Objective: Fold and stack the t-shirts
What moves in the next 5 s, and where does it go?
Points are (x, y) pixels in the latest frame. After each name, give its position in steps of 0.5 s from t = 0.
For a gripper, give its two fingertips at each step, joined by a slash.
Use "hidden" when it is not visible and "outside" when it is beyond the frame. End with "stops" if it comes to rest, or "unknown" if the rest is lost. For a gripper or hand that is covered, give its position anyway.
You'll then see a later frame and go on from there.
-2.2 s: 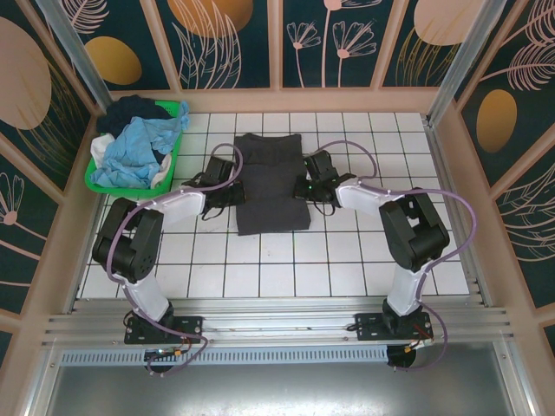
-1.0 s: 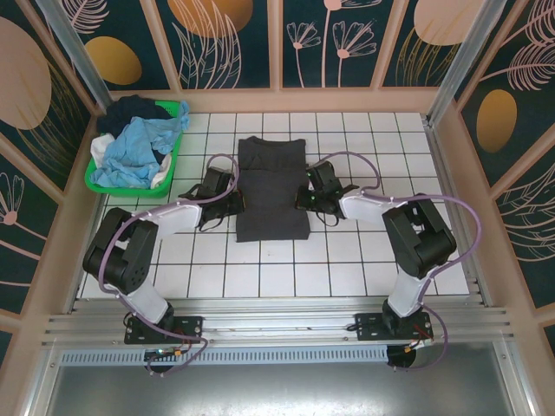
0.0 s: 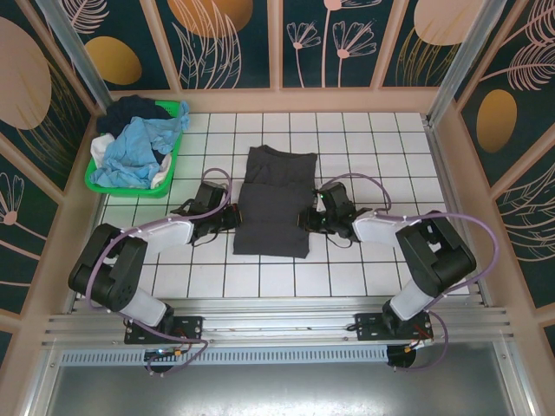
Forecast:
dark gray t-shirt: (276, 203) (275, 204) (275, 205) (276, 207) (277, 207) (276, 208) (275, 210) (274, 213) (273, 209) (273, 202) (271, 188)
left gripper: (239, 214)/(240, 219) (238, 214)/(239, 219) (237, 215)/(238, 220) (236, 226)/(237, 231) (236, 226)/(237, 231) (240, 245)/(241, 250) (236, 251)/(236, 257) (238, 253)/(239, 259) (240, 246)/(242, 251) (240, 228)/(242, 233) (238, 191)/(241, 196)
right gripper: (298, 222)/(299, 217) (299, 225)/(300, 220) (301, 231)/(301, 225) (305, 244)/(306, 239) (305, 234)/(306, 229) (302, 224)/(303, 219) (304, 230)/(305, 224) (298, 266)/(299, 261) (291, 257)/(291, 251) (288, 237)/(289, 231) (291, 198)/(292, 192)

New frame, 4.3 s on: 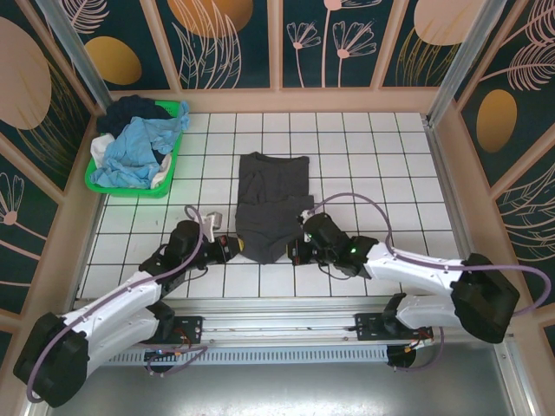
dark gray t-shirt: (273, 208) (272, 193) (270, 179) (269, 169) (269, 168) (269, 167) (269, 166) (269, 167) (271, 172) (272, 181) (274, 188)
left gripper: (241, 243)/(243, 248) (239, 206)/(241, 211) (237, 169)/(240, 174) (238, 146)/(240, 151) (247, 150)/(249, 155) (256, 154)/(257, 159) (252, 161)/(253, 166) (248, 162)/(249, 168) (250, 163)/(251, 168) (251, 171)/(252, 176) (250, 177)/(252, 182)
right gripper: (287, 252)/(288, 247) (290, 213)/(291, 208) (293, 174)/(294, 169) (295, 150)/(297, 145) (297, 159)/(299, 154) (299, 168)/(301, 162) (300, 172)/(302, 167) (299, 172)/(301, 167) (301, 192)/(302, 187) (293, 204)/(295, 199) (287, 216)/(289, 211)

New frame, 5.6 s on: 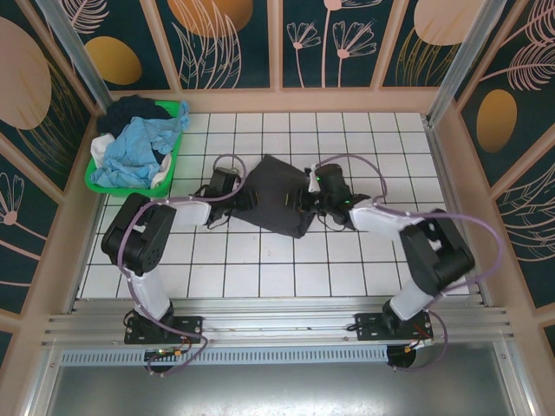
dark gray t-shirt: (277, 196) (288, 209) (289, 212) (292, 211) (326, 188) (374, 157) (381, 154) (386, 152) (388, 149) stops
left gripper: (257, 196)/(258, 201) (269, 224)/(270, 229) (260, 208)/(261, 214) (249, 205)/(251, 210) (239, 209)/(240, 215) (237, 210)/(239, 215) (235, 212)/(237, 217) (233, 214)/(235, 219) (231, 214)/(233, 219) (229, 213)/(231, 218) (173, 221)/(198, 213)
right gripper: (286, 202)/(287, 197) (304, 208)/(304, 203) (292, 225)/(293, 220) (283, 225)/(284, 220) (310, 187)/(312, 182) (361, 154)/(363, 149) (371, 165)/(373, 161) (380, 173)/(382, 169) (389, 162)/(391, 157) (396, 152)/(399, 146) (383, 163)/(405, 162)

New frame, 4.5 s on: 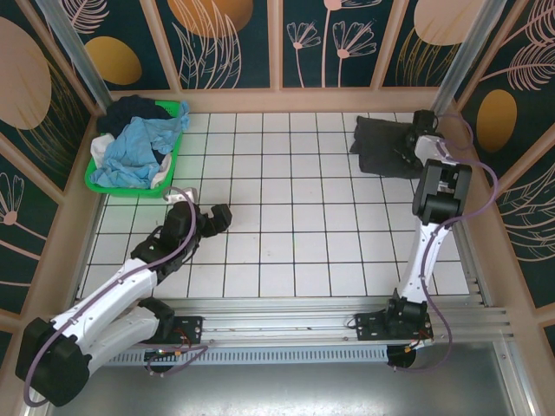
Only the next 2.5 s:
left gripper: (229, 213)/(231, 218) (173, 221)/(198, 213) (125, 227)/(169, 208) (130, 214)/(172, 200) (135, 201)/(176, 193) (137, 196)/(177, 190)
right gripper: (396, 152)/(399, 146) (383, 163)/(405, 162) (371, 172)/(411, 176) (374, 180)/(413, 184) (378, 187)/(415, 193) (379, 190)/(416, 196)

